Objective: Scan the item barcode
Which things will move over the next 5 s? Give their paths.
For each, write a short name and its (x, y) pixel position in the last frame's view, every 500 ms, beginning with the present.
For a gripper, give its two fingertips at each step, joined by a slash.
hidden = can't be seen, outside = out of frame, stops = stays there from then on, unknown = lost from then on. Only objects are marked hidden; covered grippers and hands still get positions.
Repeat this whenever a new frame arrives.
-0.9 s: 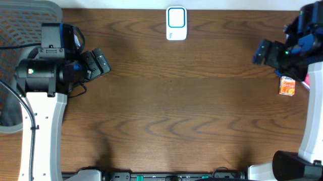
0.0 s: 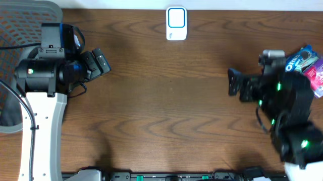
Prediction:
left gripper: (99, 51)/(108, 69) (99, 51)/(108, 69) (99, 51)/(108, 69) (99, 51)/(108, 69) (99, 51)/(108, 69) (99, 51)/(108, 69) (99, 51)/(108, 69) (99, 51)/(108, 69) (99, 51)/(108, 69) (94, 61)/(107, 75) (86, 78)/(106, 85)
right gripper: (230, 69)/(265, 61) (227, 94)/(258, 91) (230, 97)/(261, 95) (235, 98)/(265, 97) (235, 100)/(265, 101) (236, 101)/(264, 102) (234, 102)/(265, 101) stops

